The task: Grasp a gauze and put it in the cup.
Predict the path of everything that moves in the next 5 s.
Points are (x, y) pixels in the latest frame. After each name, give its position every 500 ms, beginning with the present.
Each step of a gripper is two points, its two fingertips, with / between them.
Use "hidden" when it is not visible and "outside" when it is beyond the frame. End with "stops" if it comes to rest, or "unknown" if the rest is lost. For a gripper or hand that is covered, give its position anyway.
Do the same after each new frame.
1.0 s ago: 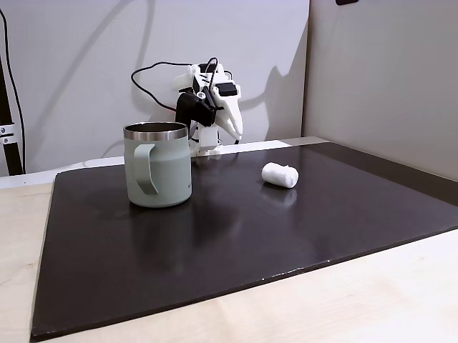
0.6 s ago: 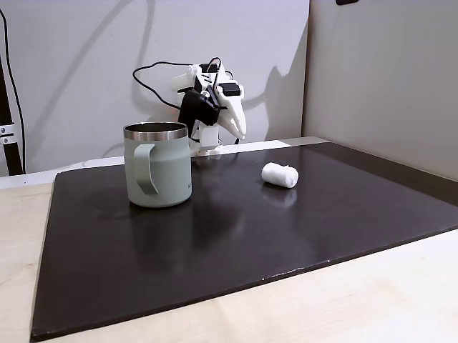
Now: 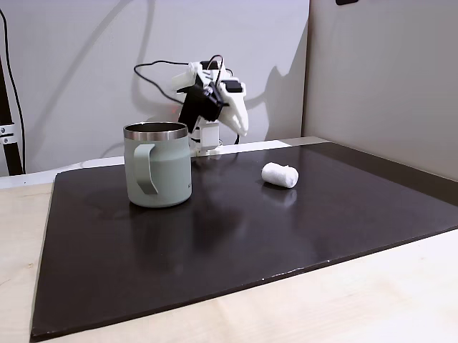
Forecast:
white gauze roll: (280, 175) (280, 175) (280, 175) (280, 175) (279, 175) (276, 176) (271, 153) (243, 99) (175, 79) (140, 101) (150, 113)
white robot gripper: (243, 136)/(246, 132) (257, 107)/(261, 102) (261, 119)/(287, 112) (262, 147)/(291, 144) (265, 173)/(294, 169) (264, 184)/(288, 180) (263, 163)/(279, 159) (234, 113)/(252, 109) (166, 90)/(182, 90) (132, 110)/(144, 113) (141, 121)/(154, 125)

